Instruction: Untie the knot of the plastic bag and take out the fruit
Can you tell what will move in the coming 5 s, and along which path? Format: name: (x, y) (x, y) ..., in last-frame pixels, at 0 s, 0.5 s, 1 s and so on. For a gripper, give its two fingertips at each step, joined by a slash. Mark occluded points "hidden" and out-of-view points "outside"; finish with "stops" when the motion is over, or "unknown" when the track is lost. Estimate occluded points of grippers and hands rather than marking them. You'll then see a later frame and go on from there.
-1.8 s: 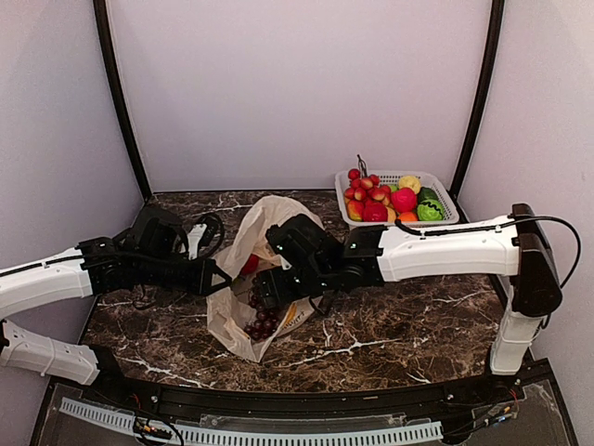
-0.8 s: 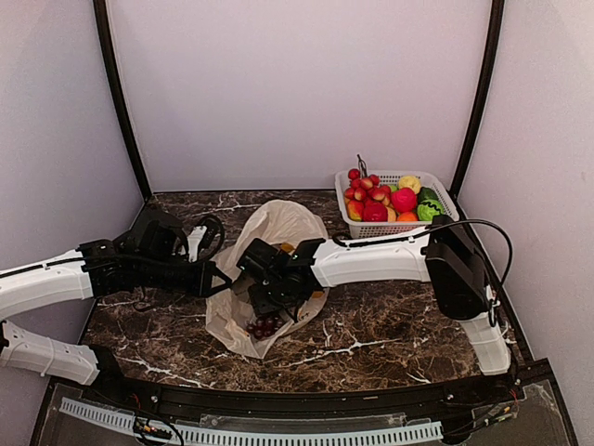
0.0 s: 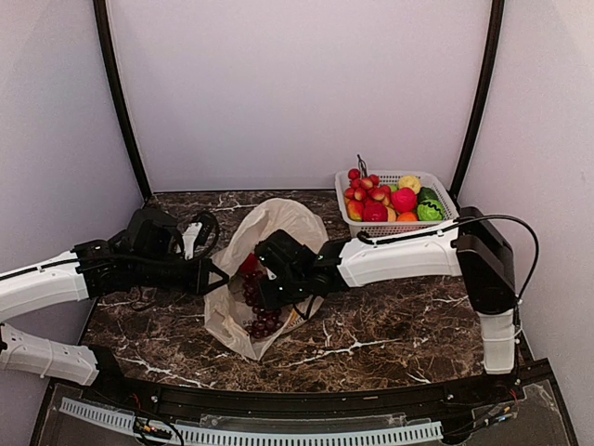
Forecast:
bunch of purple grapes: (260, 305) (255, 301) (266, 275) (321, 239) (378, 203) (398, 184) (392, 181) (390, 185) (392, 191) stops
robot's left gripper: (227, 279)/(228, 279) (224, 272)/(224, 272) (223, 270)/(223, 270) (193, 237)/(225, 240) (162, 222)/(193, 221) (141, 232)/(172, 231) (134, 233)/(167, 235) (134, 233)/(168, 234) (135, 233)/(168, 234) (135, 233)/(168, 234) (148, 237)/(178, 235)
robot's right gripper: (260, 298)/(270, 295) (253, 292)/(261, 289) (267, 265)/(273, 262) (335, 214)/(342, 214) (384, 190)/(390, 190) (402, 170)/(407, 171) (394, 167)/(397, 169) (393, 172)/(398, 173) (385, 167)/(406, 173) (380, 164)/(407, 171) (387, 150)/(415, 158)

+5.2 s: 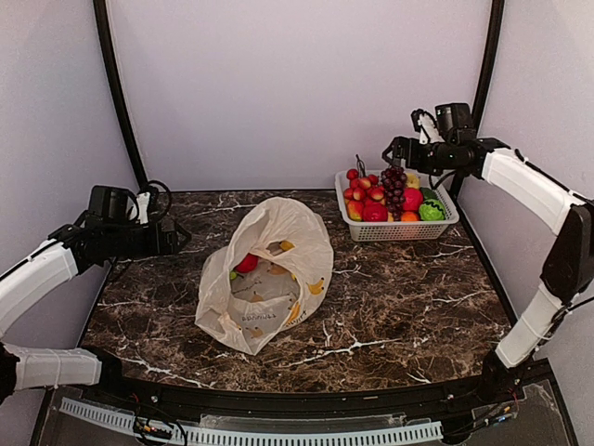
translucent plastic bag with banana print: (265, 274) (265, 274) (264, 274) (263, 273) (266, 277) (287, 280) (298, 279) stops
green pear: (229, 276) (229, 276) (228, 276) (226, 276) (228, 278) hidden hidden hidden (249, 325) (251, 324) hidden
round red fruit: (245, 261) (245, 261) (245, 261) (244, 260) (246, 262) hidden hidden hidden hidden hidden (271, 276)
robot's left gripper: (162, 241)/(190, 237) (189, 253)/(215, 253) (197, 261)/(226, 268) (218, 275)/(222, 277) (224, 279)/(224, 279) (273, 291)/(273, 292) (287, 281)/(300, 293) (221, 269)/(250, 278) (207, 312)/(232, 308) (225, 319)/(237, 316) (230, 321)/(239, 319)
robot's right gripper: (383, 156)/(411, 162) (359, 203)/(385, 206) (326, 242)/(352, 241) (298, 269)/(322, 265) (279, 282)/(302, 277) (277, 291)/(299, 289) (281, 304)/(304, 303) (278, 309)/(301, 309) (270, 305)/(290, 305) (257, 309)/(275, 310) (247, 316)/(267, 316)

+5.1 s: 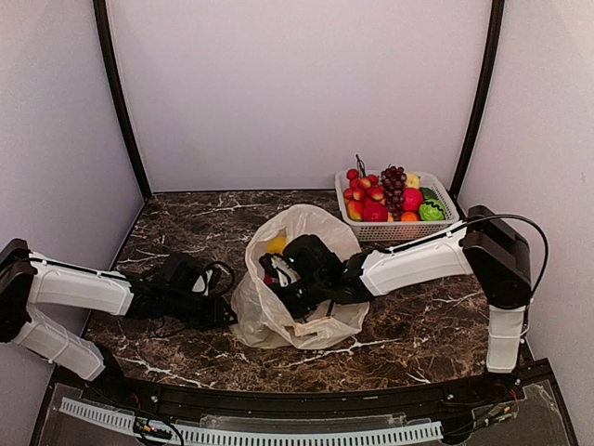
translucent plastic bag with banana print: (299, 280) (297, 280) (296, 280) (299, 284) (292, 289) (278, 295) (276, 295) (282, 290) (283, 283) (284, 285) (279, 291)
round red fruit: (271, 276) (264, 280) (260, 283) hidden hidden (271, 286) (265, 286) (263, 281) hidden hidden (265, 282)
robot's left gripper: (230, 322)/(239, 320) (228, 326)/(236, 324) (235, 328)/(236, 328) (238, 322)/(239, 322) (227, 310)/(227, 310) (207, 311)/(207, 311) (210, 313)/(210, 313) (215, 316)/(216, 316) (220, 319)/(220, 319) (220, 313)/(220, 313) (212, 308)/(213, 308)
robot's right gripper: (245, 315)/(266, 315) (234, 308)/(256, 308) (236, 314)/(261, 313) (246, 339)/(267, 336) (262, 323)/(279, 321) (295, 310)/(312, 308) (270, 301)/(292, 296) (232, 305)/(259, 299) (222, 308)/(245, 302) (236, 308)/(248, 306) (269, 285)/(281, 283)

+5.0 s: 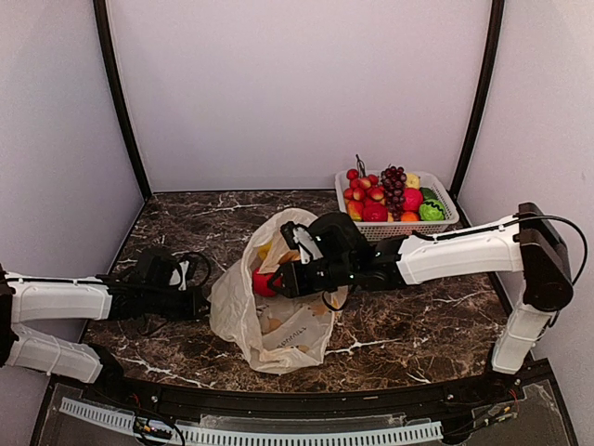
green pear: hidden hidden hidden hidden hidden (299, 281) (339, 247) (376, 219) (402, 198) (410, 202) (409, 204)
robot's left gripper: (212, 308)/(213, 308) (217, 316)/(217, 316) (223, 318)/(223, 318) (226, 314)/(227, 314) (219, 307)/(219, 307) (208, 308)/(212, 307) (178, 286)/(205, 283) (152, 263)/(180, 259) (140, 242)/(168, 241) (131, 245)/(161, 247) (127, 248)/(158, 251)
robot's right gripper: (268, 285)/(280, 283) (243, 305)/(262, 302) (227, 324)/(248, 320) (223, 324)/(242, 321) (243, 312)/(261, 308) (286, 288)/(305, 285) (326, 253)/(346, 249) (369, 218)/(390, 219) (393, 190)/(414, 195) (402, 197)/(421, 203) (396, 197)/(418, 204)

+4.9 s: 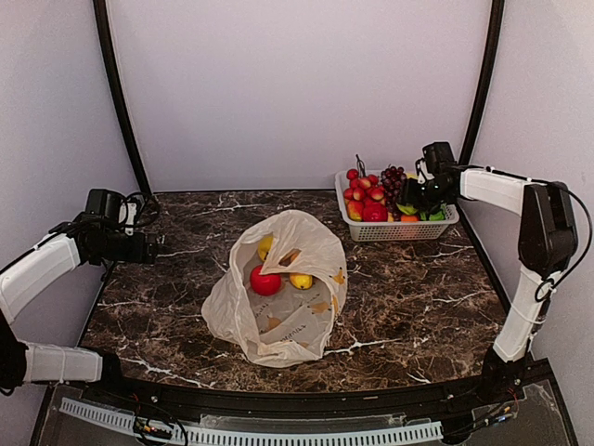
robot's left gripper: (127, 247)/(157, 250) (128, 250)/(159, 253) (137, 238)/(164, 236) (192, 241)/(216, 238) (224, 274)/(251, 270) (238, 283)/(249, 281) (238, 280)/(239, 280) (237, 284)/(238, 284) (236, 286)/(236, 286) stops
robot's right gripper: (398, 199)/(417, 205) (394, 194)/(418, 202) (398, 172)/(422, 179) (374, 186)/(397, 189) (332, 248)/(354, 247) (295, 297)/(316, 291) (268, 302)/(294, 294) (256, 287)/(288, 279) (248, 280)/(280, 271) (250, 281)/(273, 272) (256, 280)/(280, 271)

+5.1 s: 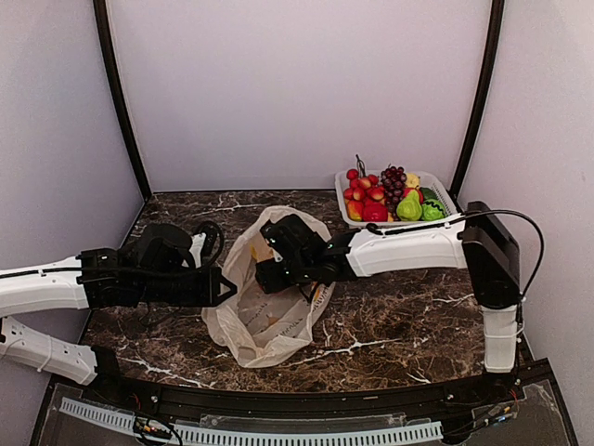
round red fruit: (269, 277) (274, 293) (328, 260) (371, 226) (387, 195) (374, 188) (366, 191) (364, 192) (363, 193) (359, 194) (355, 194)
robot's left gripper: (235, 290)/(235, 290) (238, 288)/(238, 288) (227, 285)/(237, 284) (181, 247)/(212, 244) (151, 245)/(181, 242) (128, 234)/(159, 229) (127, 235)/(158, 230) (128, 236)/(159, 231) stops
robot's right gripper: (258, 278)/(282, 270) (262, 292)/(286, 282) (293, 263)/(318, 258) (372, 214)/(398, 216) (377, 185)/(401, 187) (363, 180)/(384, 180) (354, 185)/(375, 184) (353, 190)/(375, 188) (351, 190)/(380, 188) (349, 186)/(379, 184) (349, 178)/(380, 177)

